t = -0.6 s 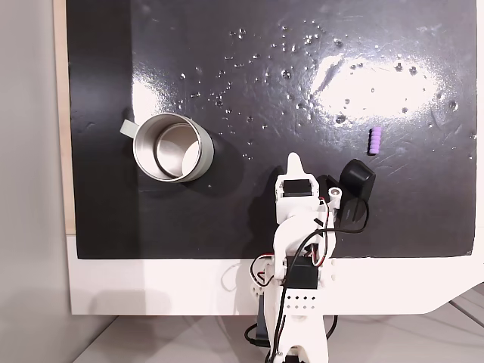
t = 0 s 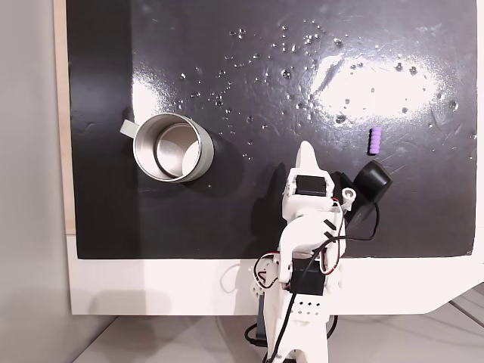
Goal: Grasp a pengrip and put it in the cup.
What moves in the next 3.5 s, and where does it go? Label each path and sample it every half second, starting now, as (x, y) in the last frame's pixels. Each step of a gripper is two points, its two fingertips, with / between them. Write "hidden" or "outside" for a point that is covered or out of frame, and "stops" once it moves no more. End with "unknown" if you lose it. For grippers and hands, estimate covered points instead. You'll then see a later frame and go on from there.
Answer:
purple pen grip: (375, 141) hidden hidden hidden hidden hidden hidden (157, 151)
gripper: (307, 152)/(307, 152) (355, 111)/(355, 111) (376, 141)/(395, 131) (363, 154)/(381, 145) (369, 152)/(371, 151) (354, 145)/(355, 144) (275, 113)/(275, 112) (174, 141)/(174, 140)

